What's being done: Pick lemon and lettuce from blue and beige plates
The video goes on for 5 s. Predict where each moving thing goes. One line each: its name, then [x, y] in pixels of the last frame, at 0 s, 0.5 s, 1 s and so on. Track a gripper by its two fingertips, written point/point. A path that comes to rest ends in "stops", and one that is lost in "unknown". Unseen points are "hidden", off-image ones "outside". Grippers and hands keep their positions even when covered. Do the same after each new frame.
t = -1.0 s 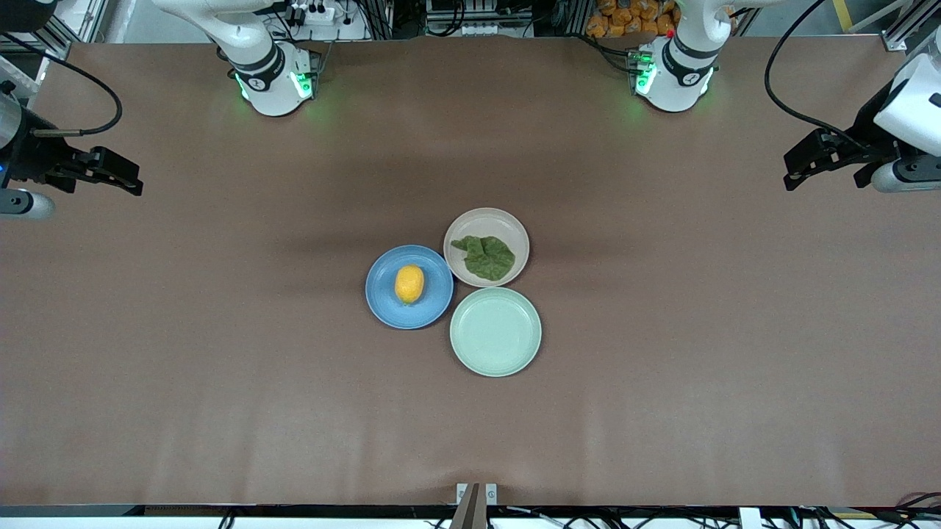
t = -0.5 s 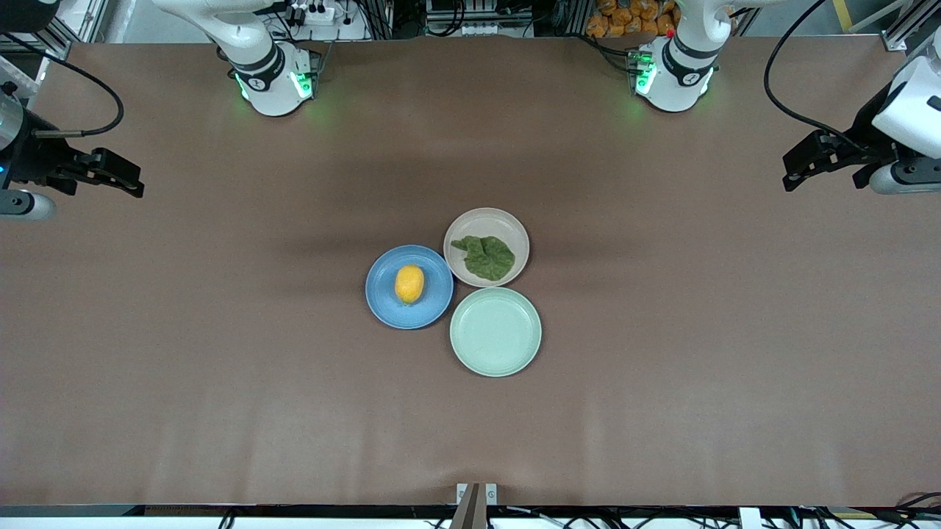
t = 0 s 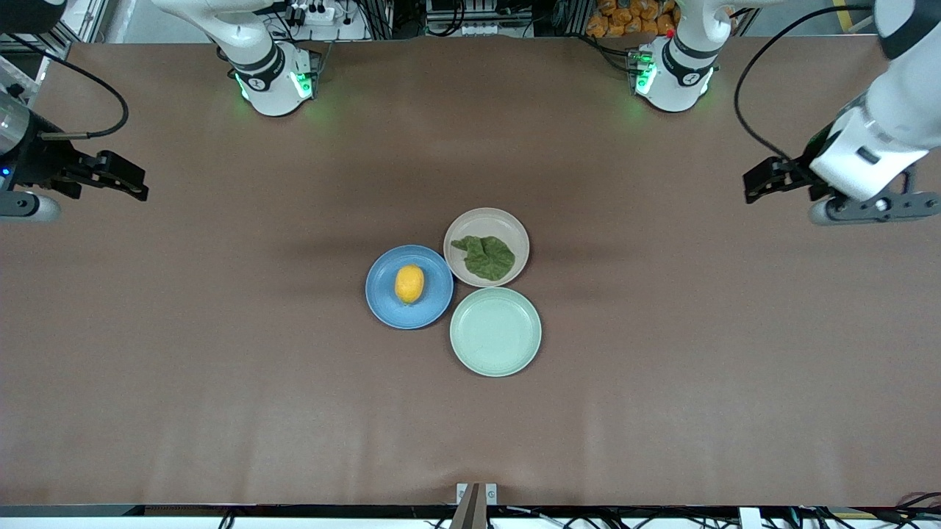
yellow lemon: [409, 284] [409, 284] [409, 284] [409, 284] [409, 284] [409, 284] [393, 285] [361, 289] [325, 288] [287, 284] [249, 279]
green lettuce leaf: [485, 257] [485, 257] [485, 257] [485, 257] [485, 257] [485, 257] [485, 257] [485, 257] [493, 259] [507, 264] [521, 268]
robot's left gripper: [750, 199]/[808, 195] [666, 223]/[715, 217] [575, 229]/[617, 217] [523, 236]/[558, 217] [488, 241]/[517, 219] [475, 248]/[501, 226] [472, 254]/[496, 233] [473, 256]/[494, 238] [477, 254]/[484, 247] [481, 253]/[482, 252] [505, 256]/[506, 255]
robot's right gripper: [83, 193]/[144, 195] [185, 225]/[238, 236] [290, 259]/[335, 272] [367, 270]/[407, 280] [387, 277]/[425, 285] [391, 278]/[428, 285] [397, 281]/[422, 286] [371, 294]/[398, 299] [268, 279]/[298, 281] [198, 277]/[225, 279] [221, 278]/[246, 280]

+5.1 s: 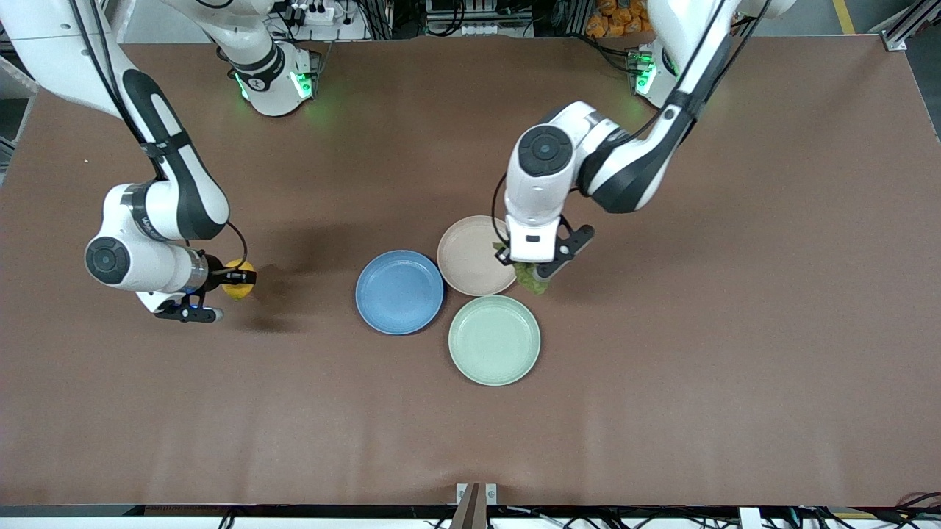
green lettuce leaf: [525, 269] [608, 297] [673, 318] [687, 327] [683, 337] stops
robot's left gripper: [519, 258]/[521, 256] [599, 281]/[601, 280] [674, 301]/[676, 301] [693, 314]/[695, 314] [692, 324]/[708, 322] [706, 342]/[750, 335] [751, 320]/[803, 311] [769, 280]/[826, 269] [774, 232]/[835, 220] [786, 193]/[848, 188] [781, 183]/[843, 179]
robot's right gripper: [227, 277]/[252, 279] [232, 270]/[255, 273] [221, 269]/[256, 272] [178, 272]/[222, 274] [129, 232]/[184, 233] [109, 197]/[169, 198] [121, 200]/[180, 199] [114, 193]/[175, 192] stops

